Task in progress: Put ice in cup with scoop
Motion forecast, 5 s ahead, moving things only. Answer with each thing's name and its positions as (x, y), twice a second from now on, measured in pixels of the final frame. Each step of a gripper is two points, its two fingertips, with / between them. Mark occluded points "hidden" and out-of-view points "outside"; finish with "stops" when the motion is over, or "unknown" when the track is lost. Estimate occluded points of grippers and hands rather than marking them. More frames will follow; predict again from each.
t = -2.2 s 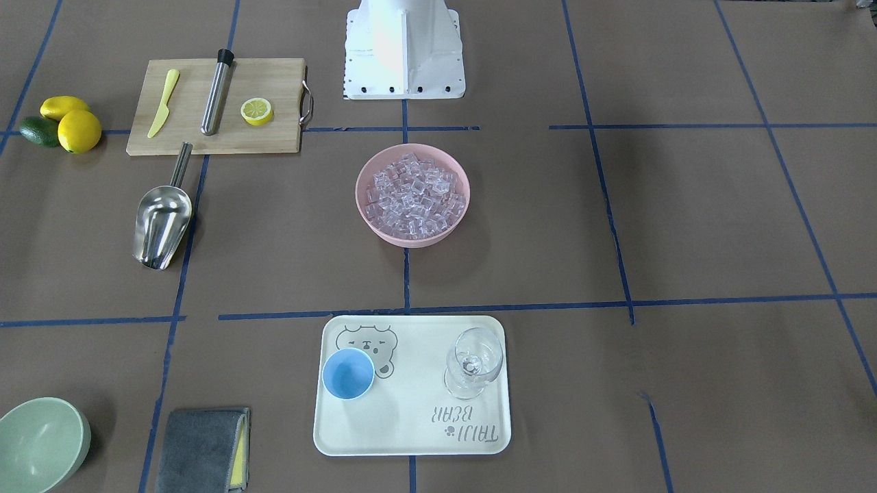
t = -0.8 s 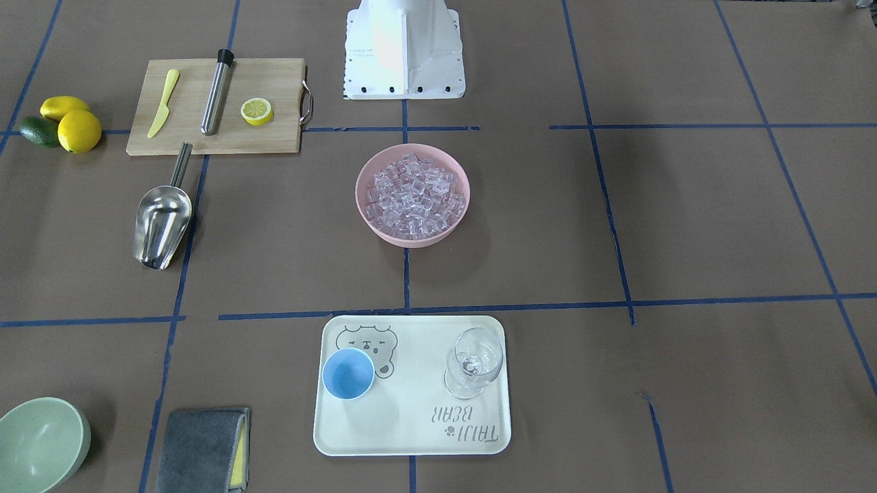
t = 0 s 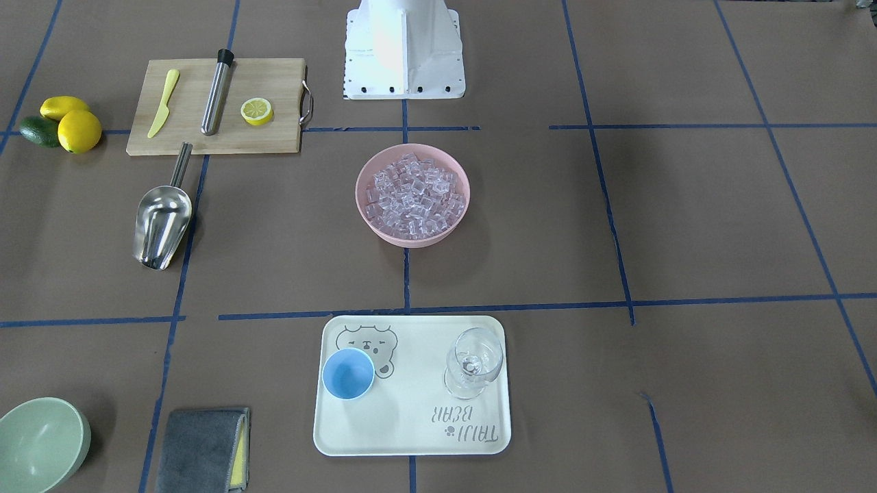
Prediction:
robot's left gripper: outside outside outside (862, 235)/(803, 198) (712, 245)/(674, 199) (569, 242)/(547, 198) (502, 226)/(490, 185) (479, 226)/(471, 186) (466, 224)/(459, 186) stops
robot's right gripper: outside outside outside outside outside outside outside outside outside (29, 175)/outside (115, 161)/(62, 164)

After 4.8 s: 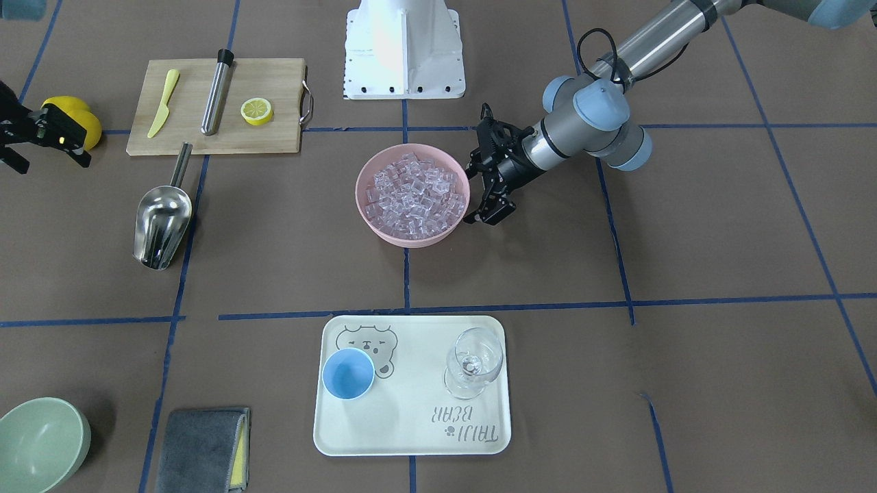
metal ice scoop: (164, 218) (164, 218) (164, 218) (164, 218) (164, 218) (166, 218) (169, 218) (172, 218) (177, 214) (195, 204) (243, 185)
robot's right gripper: (86, 164)/(29, 170) (157, 161)/(107, 161) (210, 157)/(165, 156) (215, 159)/(180, 159) (207, 159)/(178, 159) (202, 159)/(177, 159) (204, 160)/(180, 159) (197, 159)/(185, 159) (195, 153)/(184, 153) (192, 146)/(180, 149) (202, 146)/(191, 152)

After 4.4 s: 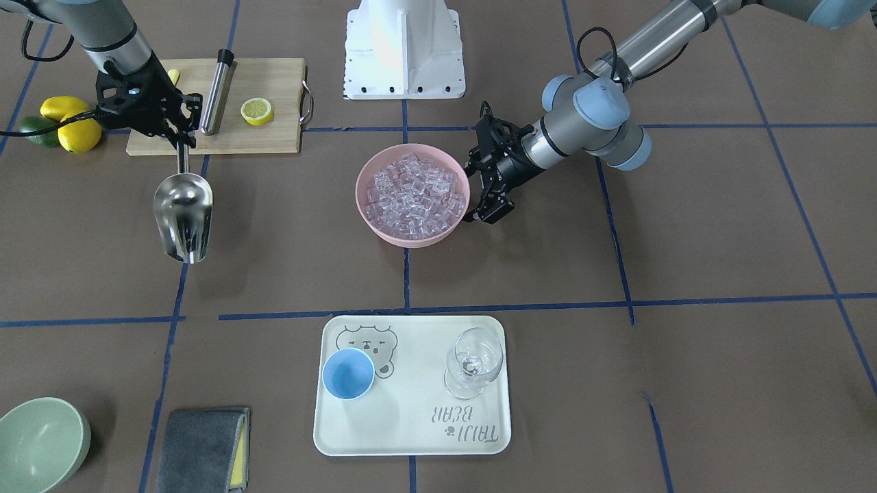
metal ice scoop: (184, 208) (232, 189) (281, 170) (321, 154) (340, 145) (353, 143) (364, 147) (372, 153) (381, 160) (390, 169) (399, 182)
portion of clear ice cubes: (411, 193) (411, 193) (411, 193) (411, 193) (411, 193) (411, 193) (411, 193) (412, 194) (413, 194) (419, 196) (429, 199)
robot's right gripper: (194, 146)/(182, 148) (193, 148)/(182, 154) (248, 125)/(237, 132) (272, 89)/(261, 96) (274, 73)/(264, 80) (302, 74)/(293, 81) (311, 73)/(302, 80) (319, 75)/(311, 83) (331, 93)/(324, 101) (342, 121)/(336, 129) (341, 143)/(335, 151)

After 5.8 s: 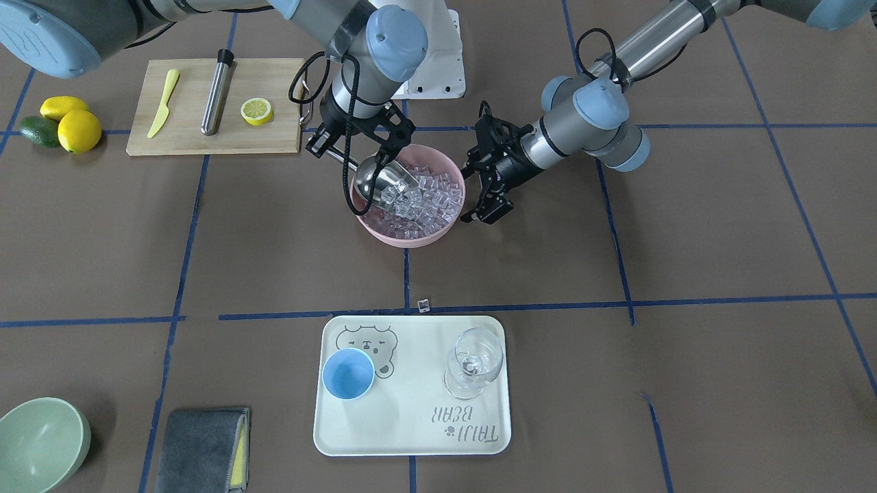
metal ice scoop: (381, 179) (376, 178) (361, 193) (339, 216) (318, 239) (311, 281) (309, 313) (304, 324) (297, 318) (289, 309) (284, 306)
portion of clear ice cubes: (406, 197) (398, 195) (380, 211) (357, 237) (334, 263) (324, 304) (321, 335) (317, 346) (312, 340) (307, 331) (314, 337)
robot's right gripper: (322, 144)/(316, 152) (313, 144)/(306, 152) (299, 130)/(291, 139) (283, 132)/(273, 141) (268, 156)/(256, 163) (272, 191)/(258, 197) (264, 244)/(250, 250) (250, 250)/(237, 257) (227, 233)/(215, 241) (215, 226)/(202, 235) (216, 226)/(204, 235)

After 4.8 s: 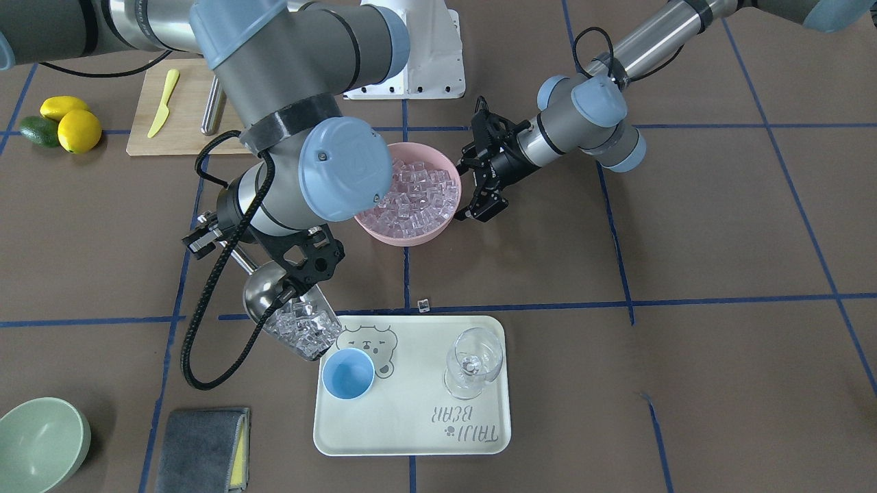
metal ice scoop: (285, 304) (283, 309) (281, 314) (281, 314) (277, 315) (268, 317) (228, 303) (160, 274) (91, 246) (80, 228) (113, 223)
portion of clear ice cubes: (304, 326) (329, 353) (351, 378) stops
robot's right gripper: (217, 225)/(204, 234) (214, 228)/(200, 238) (211, 227)/(197, 237) (211, 227)/(197, 236) (211, 226)/(198, 236) (211, 226)/(197, 235) (162, 226)/(147, 235) (104, 197)/(87, 202) (96, 152)/(80, 151) (112, 152)/(98, 151) (154, 153)/(142, 152)

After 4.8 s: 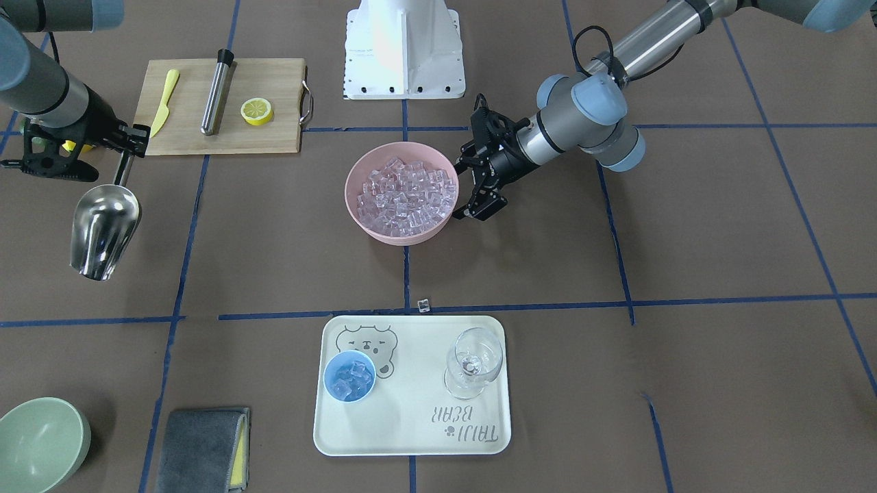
metal ice scoop: (106, 223) (123, 223) (141, 222) (159, 222) stops
robot's left gripper: (453, 218)/(447, 179) (453, 218)/(447, 179) (453, 218)/(447, 179) (453, 217)/(447, 179) (453, 217)/(447, 179) (453, 217)/(447, 179) (453, 217)/(447, 179) (454, 218)/(448, 179) (455, 218)/(449, 179) (470, 228)/(461, 189) (523, 257)/(506, 215)
robot's right gripper: (144, 152)/(132, 151) (170, 159)/(158, 158) (186, 162)/(175, 161) (188, 161)/(178, 161) (192, 161)/(179, 161) (204, 163)/(174, 161) (187, 181)/(138, 178) (95, 216)/(36, 221) outside outside outside

